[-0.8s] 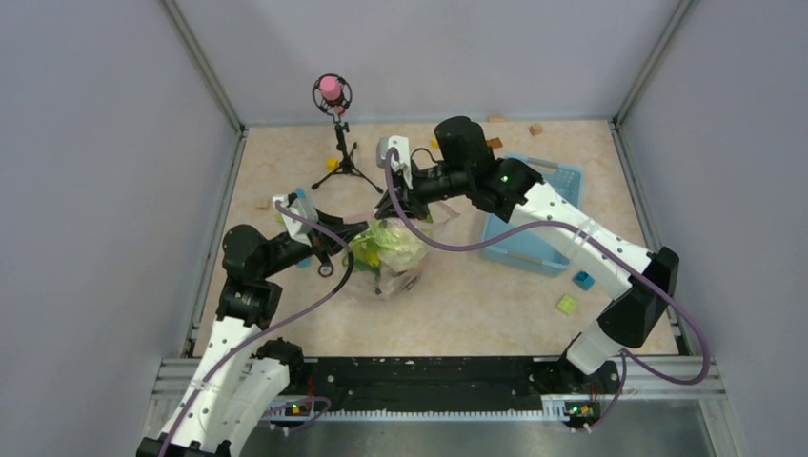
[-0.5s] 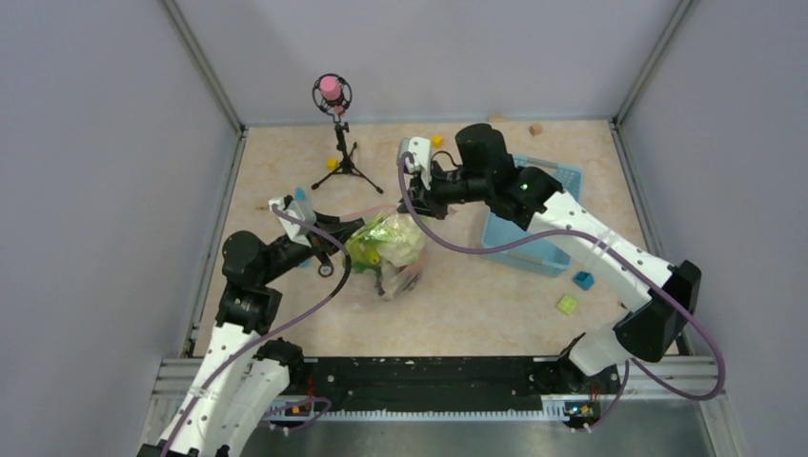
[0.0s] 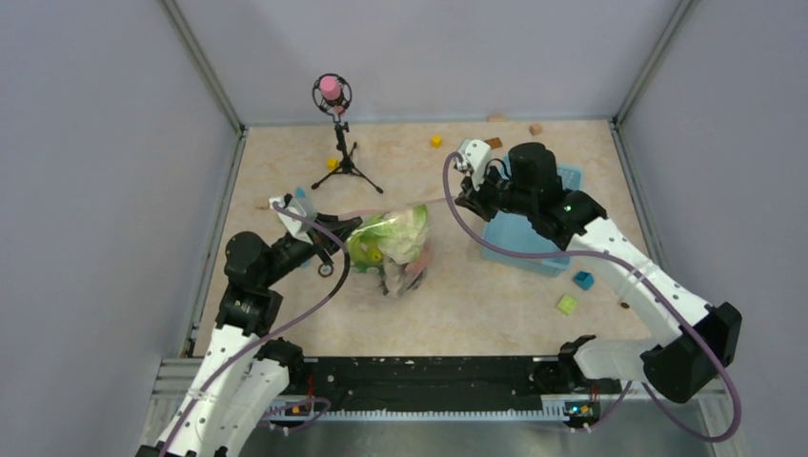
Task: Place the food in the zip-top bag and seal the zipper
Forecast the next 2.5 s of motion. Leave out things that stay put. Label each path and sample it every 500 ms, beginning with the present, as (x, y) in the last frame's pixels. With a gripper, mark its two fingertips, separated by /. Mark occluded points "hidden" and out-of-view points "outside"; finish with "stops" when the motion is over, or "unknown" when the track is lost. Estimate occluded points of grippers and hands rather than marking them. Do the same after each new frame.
clear zip-top bag of toy food: (393, 247) (404, 257) (414, 264) stops
robot's left gripper: (359, 217)/(359, 217) (359, 214)/(359, 214) (369, 204)/(369, 204) (346, 214)/(373, 200) (275, 210)/(306, 188) (279, 226)/(310, 206)
robot's right gripper: (461, 197)/(461, 196) (478, 201)/(479, 201) (476, 200)/(477, 199) (478, 182)/(510, 178) (561, 191)/(600, 209) (583, 206)/(620, 228)

